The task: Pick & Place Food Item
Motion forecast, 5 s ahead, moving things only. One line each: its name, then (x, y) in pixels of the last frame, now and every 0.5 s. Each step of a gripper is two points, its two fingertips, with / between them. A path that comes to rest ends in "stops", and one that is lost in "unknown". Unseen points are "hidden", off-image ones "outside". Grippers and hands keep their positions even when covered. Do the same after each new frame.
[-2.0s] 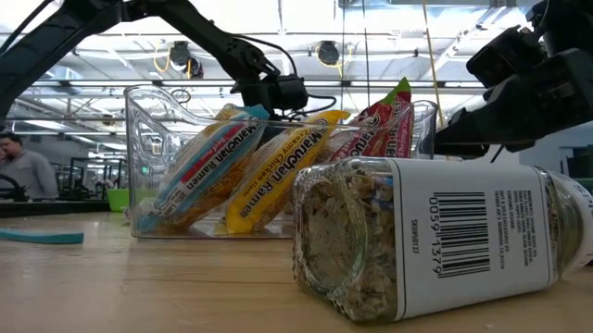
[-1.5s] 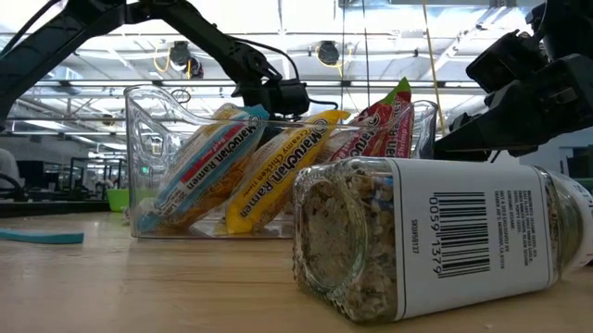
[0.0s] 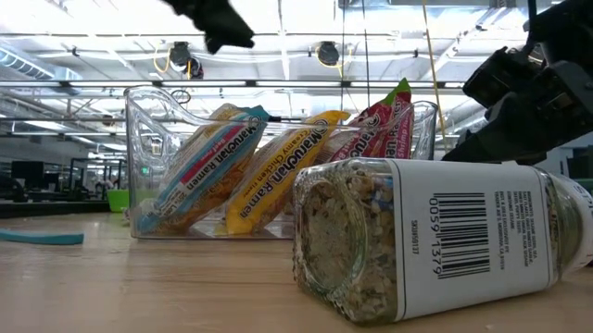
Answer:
robot's left gripper: (258, 45)/(257, 36) (215, 45)/(213, 32) (204, 67)/(202, 56) (204, 67)/(202, 55) (204, 67)/(201, 55) (204, 67)/(201, 55) (204, 67)/(201, 55) (204, 67)/(201, 55) (204, 64)/(201, 52) (204, 65)/(201, 53) (197, 69)/(189, 53)
robot's right gripper: (444, 161)/(430, 173) (433, 155)/(424, 167) (413, 153)/(411, 161) (402, 154)/(403, 160) (402, 155)/(402, 160) (400, 156)/(401, 160) (399, 157)/(400, 160) (397, 152)/(399, 156) (393, 150)/(396, 152) stops

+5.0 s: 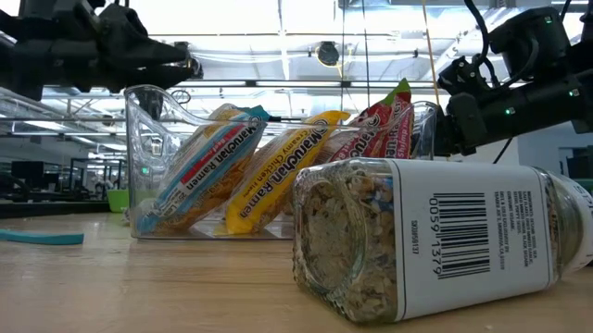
brown ramen packet: (156, 212) (156, 212) (156, 212) (156, 212) (156, 212) (156, 212) (156, 211) (156, 209) (153, 208) (157, 184) (171, 115)
robot's left gripper: (197, 69)/(189, 53) (196, 62)/(188, 47) (175, 106)/(170, 94) (139, 176)/(140, 172) (140, 178)/(143, 174) (144, 194)/(148, 192) (148, 210)/(151, 208) (157, 205)/(157, 205) (161, 199)/(161, 199) (165, 159)/(165, 159) (172, 82)/(172, 82)
robot's right gripper: (392, 149)/(395, 151) (391, 143)/(393, 143) (397, 116)/(396, 118) (398, 121)/(396, 122) (398, 120)/(396, 122) (394, 123)/(394, 124) stops

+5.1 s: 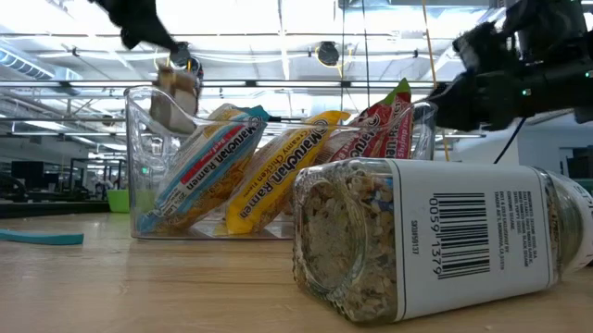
brown ramen packet: (174, 99) (144, 142) (114, 186) (96, 212) stops
robot's left gripper: (180, 58)/(180, 58) (184, 49)/(184, 48) (155, 75)/(156, 73) (110, 59)/(110, 58) (63, 120)/(63, 119) (72, 173)/(71, 174) (67, 177)/(66, 179) (60, 169)/(55, 187) (48, 185)/(44, 208) (61, 202)/(61, 223) (69, 205)/(71, 224)
robot's right gripper: (395, 119)/(392, 119) (386, 106)/(380, 100) (386, 109)/(381, 106) (397, 126)/(390, 124) (397, 123)/(390, 122) (397, 125)/(391, 127) (400, 132)/(393, 133) stops

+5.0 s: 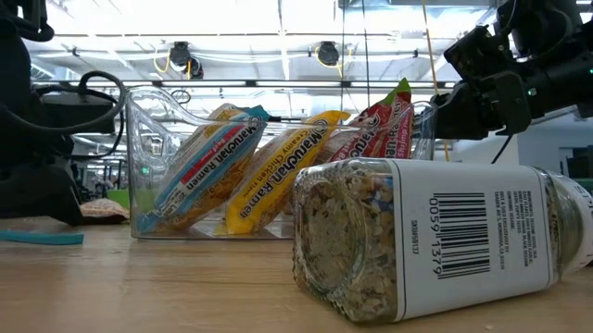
brown ramen packet: (96, 212) (99, 210) (99, 202) (110, 154) (157, 93) (196, 61) (210, 88) (225, 116) (236, 138) hidden hidden
robot's left gripper: (69, 205)/(71, 224) (70, 216)/(70, 219) (70, 195)/(70, 195) (75, 112)/(75, 112) (125, 66)/(125, 66) (170, 32)/(170, 32) (215, 56)/(215, 56) (225, 91)/(225, 91) (224, 117)/(224, 117) (229, 150)/(229, 150) (230, 151)/(230, 151)
robot's right gripper: (399, 132)/(393, 133) (399, 132)/(393, 133) (399, 132)/(393, 133) (399, 132)/(393, 133) (399, 132)/(393, 133) (399, 131)/(393, 132) (398, 128)/(392, 130) (389, 113)/(385, 114) (380, 109)/(381, 109) (380, 126)/(382, 124) (381, 133)/(384, 130)

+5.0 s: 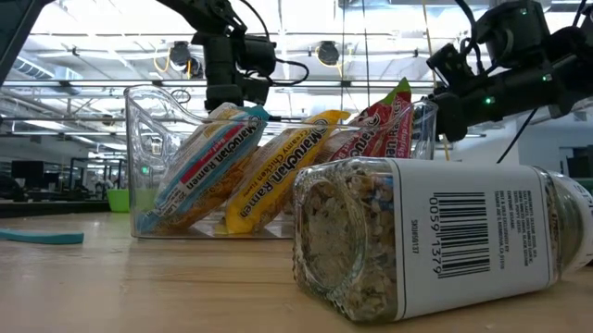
robot's left gripper: (230, 151)/(230, 151) (227, 152)/(227, 151) (217, 122)/(216, 119) (236, 68)/(229, 56) (236, 57)/(235, 50) (238, 34)/(241, 29) (238, 30)/(242, 27) (241, 42)/(245, 38) (243, 49)/(246, 44) (243, 49)/(246, 43) (244, 44)/(246, 38)
robot's right gripper: (381, 133)/(384, 130) (382, 134)/(384, 131) (380, 133)/(384, 131) (379, 134)/(385, 132) (364, 96)/(370, 100) (368, 132)/(370, 130) (420, 125)/(431, 132) (442, 176)/(461, 187) (445, 188)/(464, 200) (449, 198)/(469, 210) (437, 199)/(455, 210)

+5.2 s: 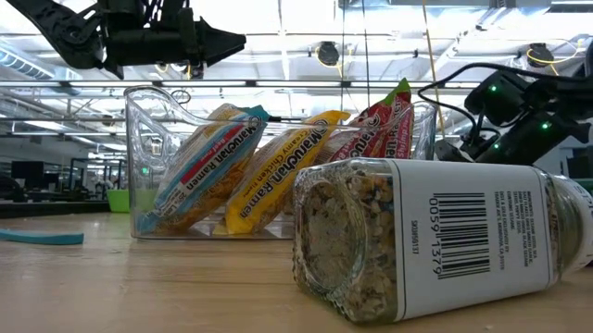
orange ramen packet: hidden hidden hidden (410, 174) (410, 144) (408, 142) (407, 141) (402, 133) (398, 124) (392, 124) (383, 129)
robot's left gripper: (244, 44)/(246, 38) (244, 44)/(246, 38) (244, 44)/(246, 38) (246, 55)/(247, 49) (277, 55)/(277, 51) (327, 75)/(326, 72) (365, 86)/(363, 84) (370, 84)/(368, 82) (369, 86)/(368, 84) (368, 87)/(368, 87) (362, 95)/(362, 95)
robot's right gripper: (436, 203)/(451, 212) (433, 204)/(433, 204) (412, 168)/(412, 168) (412, 141)/(412, 141) (400, 114)/(400, 114) (397, 112)/(397, 112) (395, 107)/(395, 107) (389, 94)/(389, 94) (385, 83)/(385, 83) (385, 81)/(385, 81) (386, 85)/(387, 88)

